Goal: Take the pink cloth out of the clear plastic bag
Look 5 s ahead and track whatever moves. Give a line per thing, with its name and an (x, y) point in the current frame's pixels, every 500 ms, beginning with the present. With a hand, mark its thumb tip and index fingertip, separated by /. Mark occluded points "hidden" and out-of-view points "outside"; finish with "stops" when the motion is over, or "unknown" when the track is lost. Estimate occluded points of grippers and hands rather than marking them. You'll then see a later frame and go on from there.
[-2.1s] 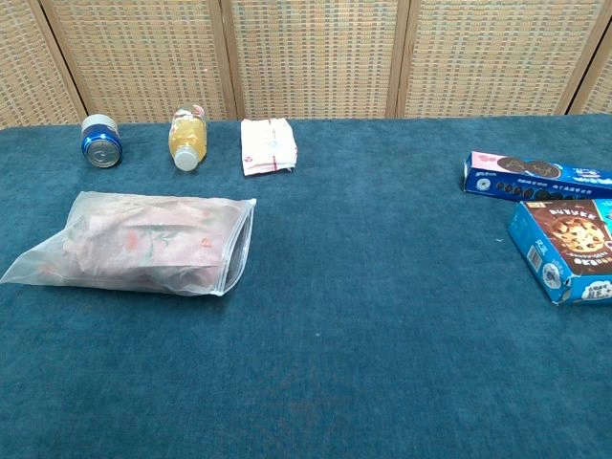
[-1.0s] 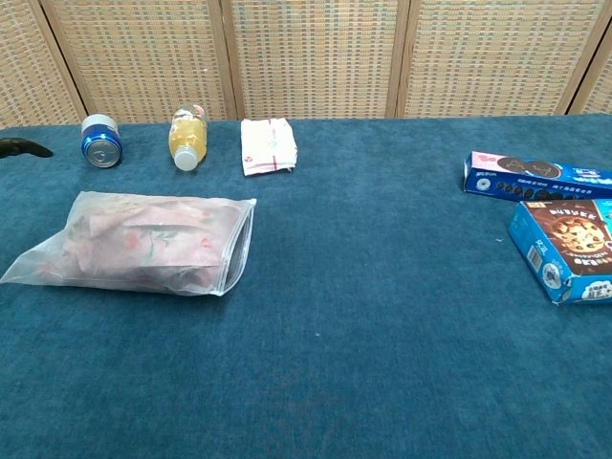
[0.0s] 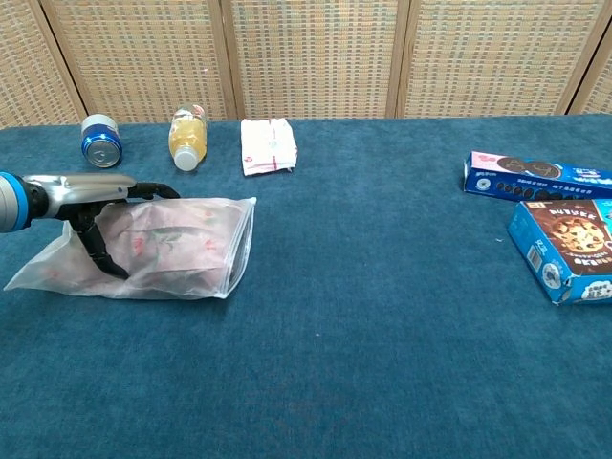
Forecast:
clear plastic bag: (149, 249) (148, 228) (182, 161) (278, 105) (332, 82) (369, 77) (378, 72) (377, 65) (378, 64) (382, 66) (385, 57)
pink patterned cloth: (153, 249) (151, 226) (185, 158) (281, 103) (334, 79) (371, 74) (380, 68) (379, 62) (379, 61) (383, 63) (386, 55)
left robot hand: (128, 277)/(182, 202) (153, 241)/(182, 183) (191, 177)/(201, 108) (280, 127)/(283, 47) (330, 100)/(330, 18) (367, 96)/(366, 9) (377, 90)/(375, 3) (377, 84)/(374, 0) (376, 84)/(375, 0) (380, 88)/(380, 0) (382, 80)/(382, 0)
right robot hand: outside outside outside outside (595, 26)/(585, 0) (531, 25)/(520, 0) (495, 26)/(485, 0) (485, 24)/(474, 0) (475, 20)/(464, 0) (465, 13)/(454, 0) outside

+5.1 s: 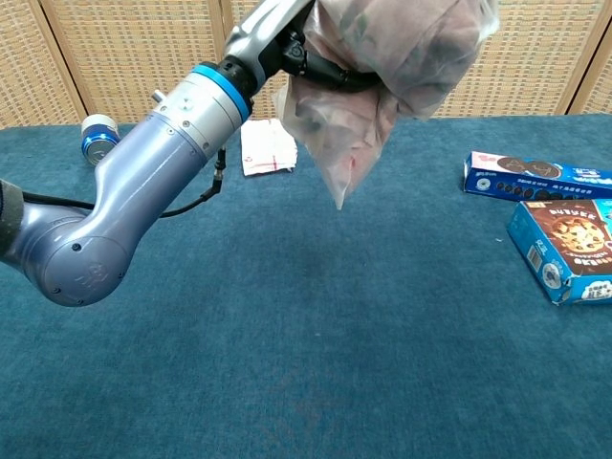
clear plastic bag: (385, 54) (385, 43) (384, 36) (389, 43) (395, 53) (394, 52) (399, 50) (393, 42) (375, 28) (385, 53) (395, 72)
pink patterned cloth: (386, 53) (386, 41) (385, 34) (390, 41) (395, 51) (394, 50) (400, 47) (396, 39) (382, 23) (394, 42) (404, 57)
left robot hand: (382, 77)/(382, 0) (379, 64)/(380, 0) (379, 57)/(380, 0) (385, 64)/(387, 0) (392, 74)/(394, 0) (390, 73)/(393, 0) (392, 67)/(391, 0) (382, 58)/(378, 0) (335, 51)/(334, 0) (276, 68)/(285, 0) (243, 109)/(265, 22)

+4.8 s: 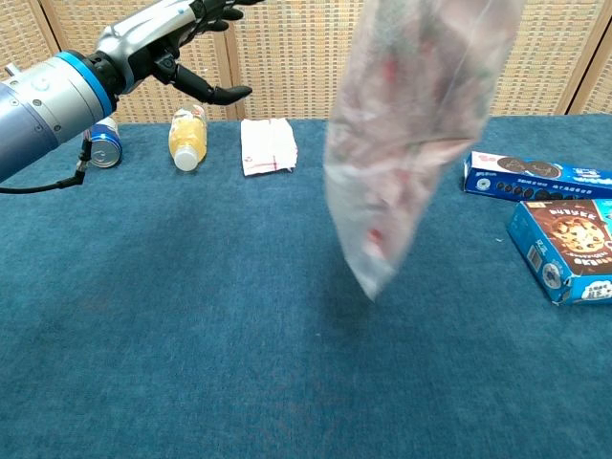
clear plastic bag: (414, 103) (390, 80) (385, 103) (366, 117) (354, 117) (339, 120) (344, 121) (339, 120) (338, 122) stops
pink patterned cloth: (421, 87) (399, 64) (393, 85) (374, 98) (361, 98) (347, 101) (351, 102) (345, 101) (343, 103) stops
left robot hand: (251, 90)/(270, 0) (234, 130)/(261, 57) (220, 164)/(256, 116) (257, 162)/(286, 122) (270, 174)/(295, 134) (264, 178)/(289, 143) (268, 184)/(289, 153) (266, 186)/(284, 159) (269, 186)/(285, 164) (269, 185)/(282, 170) (267, 181)/(276, 171)

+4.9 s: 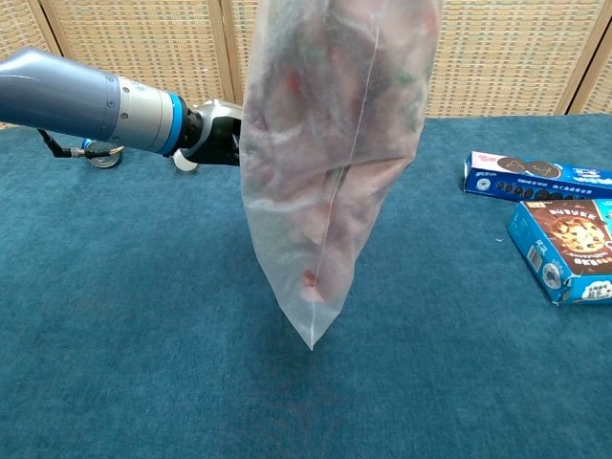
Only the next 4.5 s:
clear plastic bag: (334, 124) (336, 121) (338, 113) (328, 119) (297, 144) (237, 191) (148, 217) (93, 222) (95, 236) (95, 236)
pink patterned cloth: (340, 105) (343, 102) (347, 93) (343, 97) (334, 120) (339, 151) (403, 181) (436, 198) (444, 217) (445, 223)
left robot hand: (267, 182)/(276, 171) (265, 180)/(273, 170) (260, 180)/(266, 170) (220, 172)/(226, 162) (157, 167)/(163, 156) (97, 177)/(104, 167) (29, 169)/(31, 157) (0, 156)/(0, 144) outside outside
right robot hand: outside outside outside outside (437, 34)/(423, 21) (446, 96)/(434, 76) (476, 119)/(470, 104) (503, 126)/(493, 95) (545, 121)/(516, 21) outside

